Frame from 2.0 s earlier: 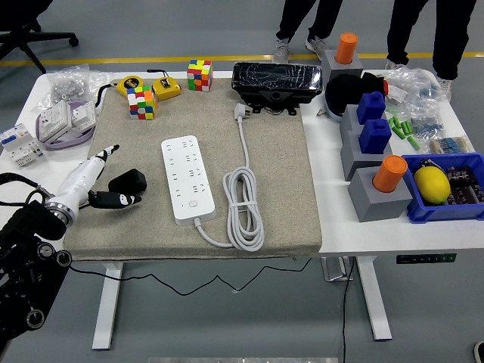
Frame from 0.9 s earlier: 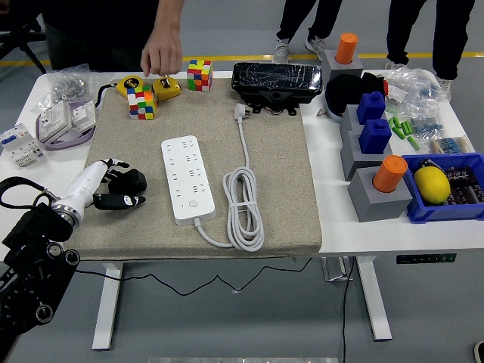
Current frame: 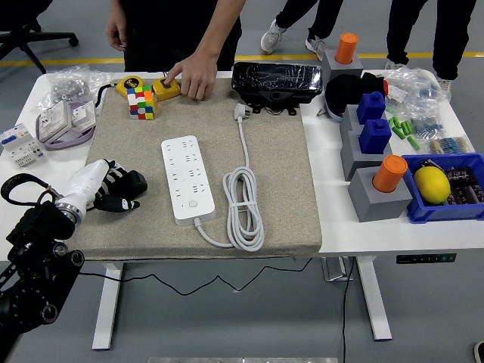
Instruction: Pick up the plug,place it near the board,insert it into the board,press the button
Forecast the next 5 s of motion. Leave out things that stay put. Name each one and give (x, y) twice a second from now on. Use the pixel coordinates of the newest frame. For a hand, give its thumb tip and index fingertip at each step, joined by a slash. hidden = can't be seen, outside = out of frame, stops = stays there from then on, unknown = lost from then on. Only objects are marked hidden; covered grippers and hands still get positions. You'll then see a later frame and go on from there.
black power plug: (128, 185) (128, 183) (130, 184) (135, 176) (149, 163) (171, 155) (176, 163) (171, 163) (168, 159) (166, 165) (165, 167)
white and black robot hand: (138, 205)/(127, 175) (136, 200)/(129, 172) (138, 201)/(129, 174) (144, 194)/(133, 165) (158, 180)/(146, 151) (178, 173)/(169, 141) (181, 180)/(176, 149) (175, 179)/(171, 148) (172, 176)/(169, 144) (171, 181)/(168, 150) (168, 185)/(166, 153)
human hand on the left: (124, 44)/(121, 51) (123, 32)/(116, 41) (123, 35)/(119, 42) (122, 37)/(117, 45) (121, 39)/(117, 48) stops
human hand on the right: (166, 82)/(184, 94) (171, 85)/(185, 87) (181, 95)/(190, 97) (175, 93)/(188, 96) (185, 98)/(192, 102) (185, 98)/(192, 101) (185, 98)/(192, 101) (185, 98)/(192, 101) (185, 98)/(192, 101) (185, 98)/(193, 101) (185, 96)/(192, 98)

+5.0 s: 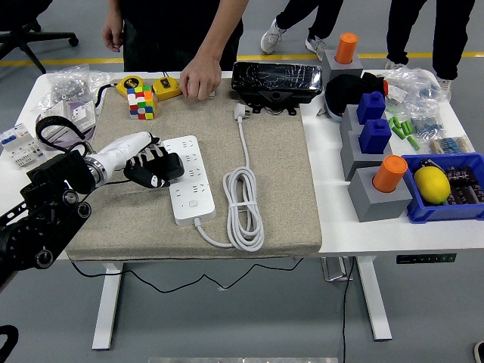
black power plug: (165, 167) (164, 170) (162, 171) (162, 169) (161, 171) (161, 172) stops
human hand on the right: (185, 96)/(192, 98) (184, 98)/(190, 101) (184, 98)/(190, 101) (184, 98)/(190, 101) (184, 98)/(190, 101) (181, 96)/(190, 101) (170, 106)/(181, 121) (163, 126)/(172, 145) stops

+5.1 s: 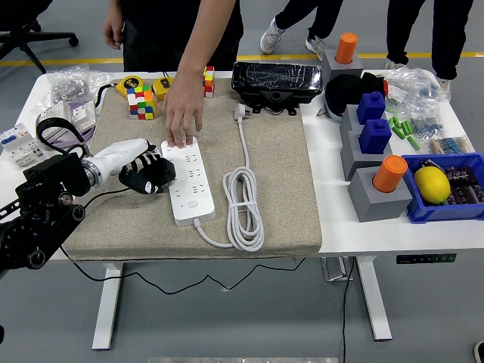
white and black robot hand: (162, 191)/(160, 158) (160, 194)/(163, 159) (162, 194)/(169, 159) (153, 109)/(137, 87) (134, 135)/(97, 123) (175, 185)/(143, 170) (183, 194)/(153, 180) (188, 192)/(155, 176) (196, 186)/(163, 169) (204, 183)/(170, 162) (209, 178)/(179, 155)

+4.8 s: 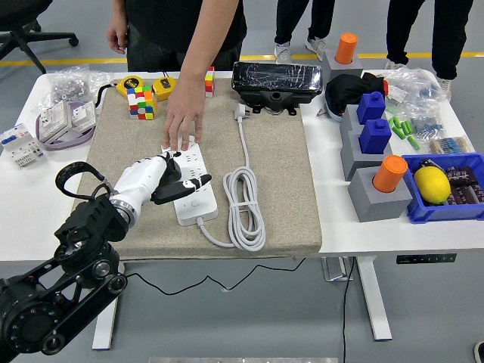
white and black robot hand: (210, 177)/(180, 154) (206, 179)/(176, 155) (206, 183)/(175, 160) (218, 182)/(189, 157) (215, 183)/(186, 158) (212, 186)/(182, 160) (220, 188)/(192, 163) (222, 188)/(194, 163) (224, 181)/(195, 153) (226, 160)/(203, 123) (210, 201)/(210, 160)

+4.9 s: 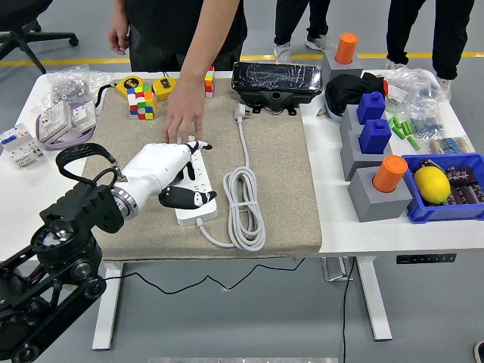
white and black robot hand: (216, 194)/(211, 147) (190, 226)/(206, 211) (184, 220)/(199, 207) (184, 219)/(199, 202) (183, 219)/(199, 202) (181, 222)/(198, 203) (176, 218)/(193, 199) (192, 190)/(208, 170) (200, 210)/(210, 160) (208, 216)/(206, 157) (188, 222)/(199, 182)

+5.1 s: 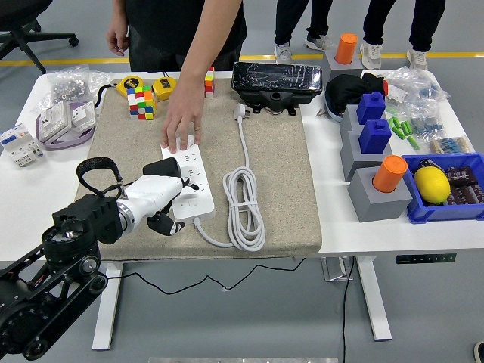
white and black robot hand: (183, 224)/(197, 188) (180, 217)/(194, 199) (181, 215)/(194, 201) (183, 212)/(195, 202) (180, 212)/(193, 202) (182, 214)/(194, 203) (182, 204)/(194, 192) (176, 156)/(188, 137) (181, 188)/(167, 135) (179, 191)/(166, 147) (178, 188)/(163, 158)

